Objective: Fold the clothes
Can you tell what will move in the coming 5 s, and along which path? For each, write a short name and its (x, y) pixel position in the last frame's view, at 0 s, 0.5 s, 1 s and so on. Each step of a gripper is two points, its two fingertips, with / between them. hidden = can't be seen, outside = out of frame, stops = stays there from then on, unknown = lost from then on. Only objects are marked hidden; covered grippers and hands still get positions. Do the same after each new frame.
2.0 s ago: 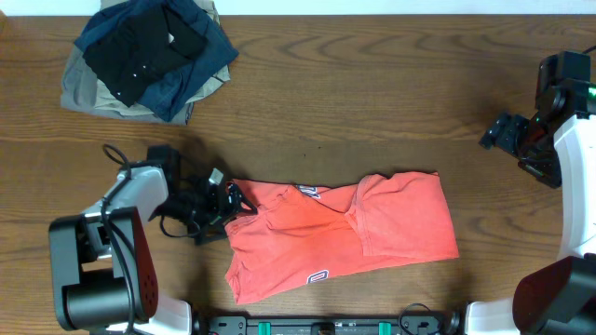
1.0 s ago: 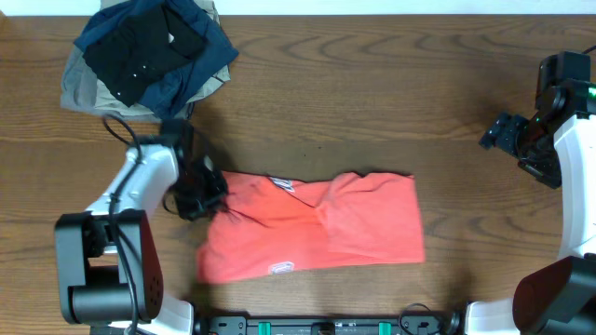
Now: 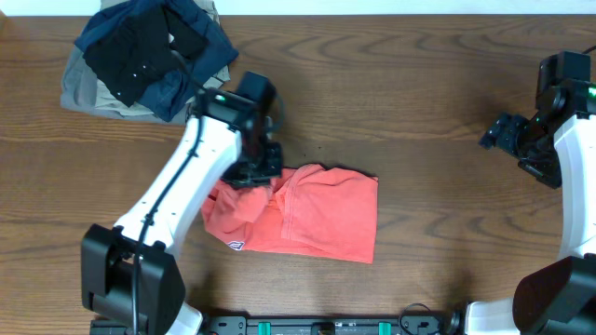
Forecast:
red t-shirt: (293, 211) (320, 213) (326, 214) (346, 215) (354, 217) (355, 219) (357, 221) (357, 221) (357, 221) (357, 221) (368, 218)
robot's left gripper: (271, 184)/(272, 184) (327, 190)/(328, 190) (333, 188)/(335, 188) (362, 196)/(364, 196) (377, 214)/(419, 230) (354, 202)/(403, 222) (337, 214)/(384, 229) (355, 220)/(381, 229) (356, 222)/(378, 230) (379, 213)/(380, 213) (406, 200)/(407, 201)

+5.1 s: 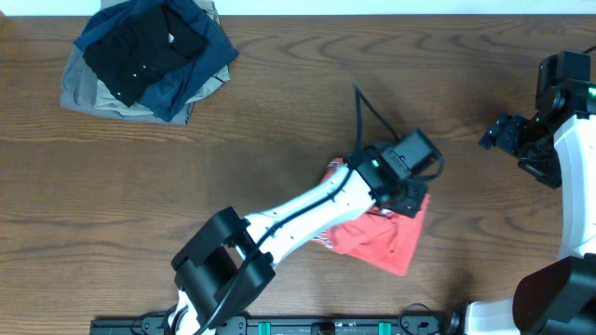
red t-shirt: (371, 217) (380, 215) (380, 215) (380, 215) (380, 215) (381, 219) (384, 228) stops
robot's left gripper: (417, 200)/(418, 201) (412, 210)/(445, 227) (350, 200)/(394, 220) (340, 203)/(378, 219) (364, 213)/(366, 214) (370, 215)/(372, 216) (382, 240)/(391, 247) (375, 237)/(401, 254) (393, 256)/(419, 275) (387, 246)/(413, 265) (372, 228)/(397, 245)

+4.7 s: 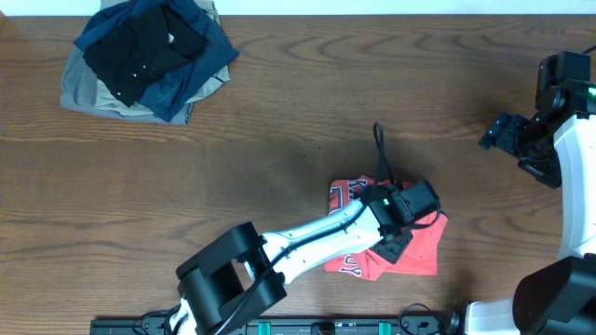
robot's left gripper: (375, 232)/(401, 250) (374, 230)/(395, 245) (388, 244)/(389, 244) (404, 239)/(405, 240) (448, 261)/(449, 262) (447, 272)/(471, 301) (360, 209)/(390, 226) (305, 203)/(338, 213) (312, 203)/(344, 213) (322, 196)/(353, 205) (324, 183)/(348, 189)
robot's right gripper: (490, 148)/(537, 176) (490, 148)/(537, 176) (490, 148)/(537, 177) (490, 148)/(537, 177) (490, 148)/(537, 176) (490, 148)/(537, 176) (490, 148)/(537, 176) (490, 148)/(537, 177) (475, 135)/(515, 164) (431, 180)/(480, 198) (411, 231)/(450, 243)

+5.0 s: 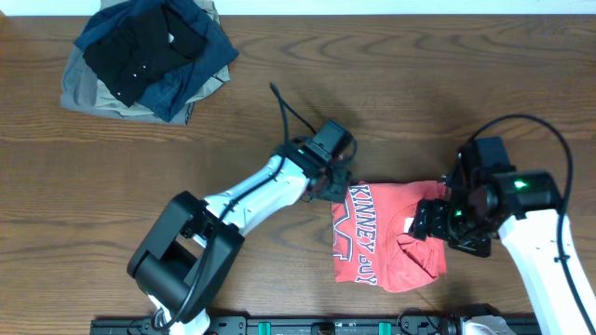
red t-shirt: (390, 235) (390, 235) (390, 235) (390, 235) (387, 228) (383, 215) (378, 203) stops
robot's left gripper: (324, 183)/(348, 189) (307, 179)/(332, 182) (313, 194)/(339, 199) (312, 187)/(341, 195) (344, 208)/(372, 218) (340, 186)/(354, 188) (286, 146)/(303, 146) (271, 152)/(288, 151) (311, 172)/(332, 174) (321, 175)/(343, 179) (320, 175)/(344, 179)
robot's right gripper: (411, 231)/(450, 243) (410, 231)/(433, 240) (409, 233)/(421, 238) (426, 229)/(429, 230) (428, 229)/(428, 229) (427, 212)/(427, 212) (424, 189)/(424, 189) (442, 188)/(462, 193) (401, 199)/(436, 209) (391, 214)/(412, 219) (400, 217)/(400, 217)

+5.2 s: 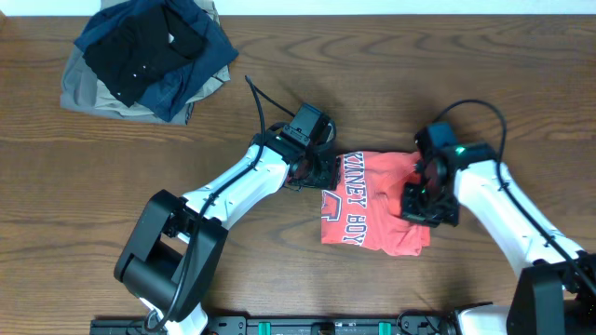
red t-shirt: (377, 200) (388, 200) (388, 201) (388, 201) (388, 200) (395, 189) (402, 180) (403, 179) (406, 180) (411, 182) (413, 183)
robot's right gripper: (414, 221)/(414, 221) (451, 216)/(453, 216) (443, 208)/(480, 222) (430, 151)/(465, 160) (431, 156)/(431, 156) (437, 131)/(437, 131) (448, 123)/(476, 131) (459, 123)/(467, 125) (428, 146)/(428, 146) (439, 156)/(450, 160) (445, 127)/(491, 139)

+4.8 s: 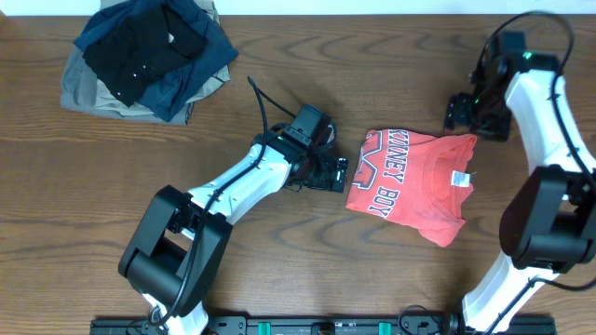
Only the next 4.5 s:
red t-shirt: (413, 183) (413, 183) (413, 183) (414, 183) (408, 182) (399, 181) (400, 181) (401, 182) (383, 170) (322, 133)
robot's left gripper: (313, 175)/(351, 181) (336, 157)/(370, 169) (354, 163)/(383, 176) (373, 177)/(401, 192) (362, 172)/(392, 184) (335, 154)/(370, 161) (341, 149)/(375, 157) (367, 167)/(383, 173) (348, 164)/(349, 164) (271, 113)/(272, 113)
robot's right gripper: (445, 126)/(483, 136) (443, 121)/(487, 134) (468, 120)/(511, 140) stops

